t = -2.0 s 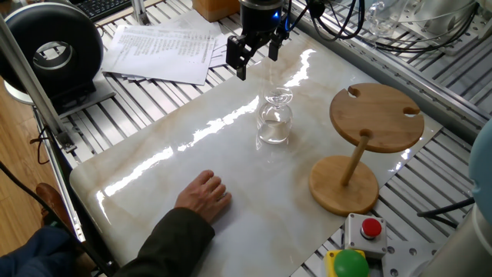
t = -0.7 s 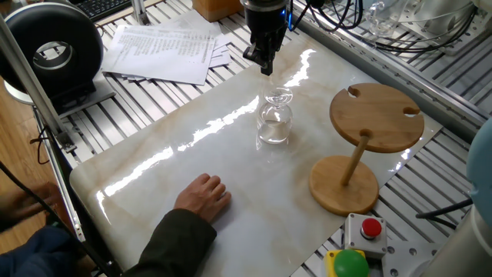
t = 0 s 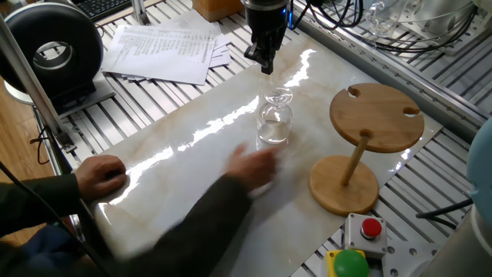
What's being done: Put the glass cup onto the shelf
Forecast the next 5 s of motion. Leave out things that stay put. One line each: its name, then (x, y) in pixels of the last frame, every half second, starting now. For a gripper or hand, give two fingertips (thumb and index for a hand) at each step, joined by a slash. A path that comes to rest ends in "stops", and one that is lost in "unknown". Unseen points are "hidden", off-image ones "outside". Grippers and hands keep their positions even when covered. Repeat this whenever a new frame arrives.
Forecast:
clear stemmed glass: (275, 117) (261, 115) (208, 113) (219, 121) (208, 119) (216, 116) (216, 111) (210, 104) (204, 102) stops
hand on the right: (244, 144)/(279, 148) (245, 113)/(279, 111) (190, 122)/(227, 109) (200, 131)/(239, 119) (189, 131)/(228, 118) (193, 124)/(235, 117) (192, 117)/(236, 113) (186, 112)/(229, 105) (183, 113)/(224, 99) (183, 114)/(221, 97) (185, 112)/(226, 100)
gripper: (263, 76)/(270, 68) (259, 77)/(273, 52) (251, 72)/(259, 47) (226, 68)/(227, 67) (205, 81)/(205, 81) (191, 94)/(209, 67) (187, 95)/(202, 69) (190, 96)/(204, 70) (195, 98)/(207, 71) (196, 98)/(208, 72) (199, 96)/(205, 80)

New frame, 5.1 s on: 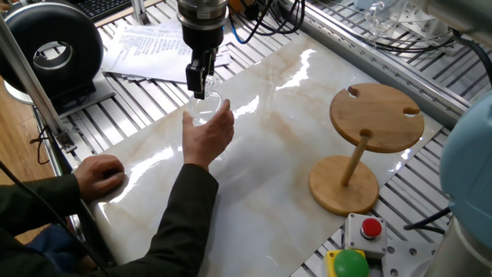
clear stemmed glass: (205, 102) (206, 102) (213, 99) (240, 85) (273, 68) (280, 52) (270, 38) (260, 37) (257, 46) (251, 57) (243, 62)
wooden glass rack: (364, 147) (364, 147) (364, 147) (357, 145) (350, 142) (303, 126) (231, 101) (198, 93) (195, 97) stops
hand on the right: (185, 112)/(228, 100) (185, 111)/(228, 99) (246, 117)/(254, 113) (279, 131)/(287, 130) (320, 148)/(329, 152) (295, 143)/(306, 144) (227, 121)/(239, 118) (195, 114)/(209, 110) (194, 117)/(207, 114) stops
gripper: (203, 90)/(204, 88) (203, 88)/(204, 88) (210, 80)/(210, 80) (234, 65)/(234, 65) (277, 45)/(277, 45) (291, 43)/(291, 43) (271, 22)/(271, 21) (250, 17)/(250, 17) (255, 31)/(255, 31) (246, 44)/(246, 43) (239, 46)/(239, 45)

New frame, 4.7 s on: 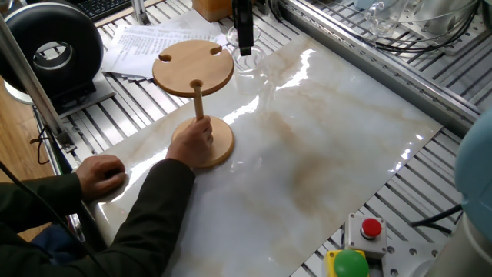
clear stemmed glass: (247, 61) (241, 62) (235, 64) (234, 65) (233, 66) (228, 68) (223, 70) (223, 72) stops
gripper: (244, 45)/(244, 45) (236, 46)/(236, 46) (231, 50)/(231, 50) (227, 53)/(227, 53) (225, 54)/(225, 54) (224, 53)/(224, 53) (217, 57)/(217, 56) (214, 70)/(212, 47) (215, 70)/(211, 46) (213, 72)/(210, 45) (212, 73)/(210, 47)

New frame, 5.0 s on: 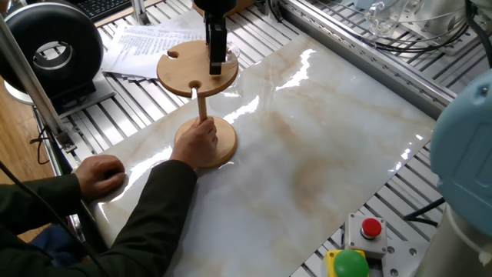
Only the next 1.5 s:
gripper: (213, 73)/(211, 48) (206, 68)/(204, 42) (211, 54)/(210, 51) (241, 31)/(241, 31)

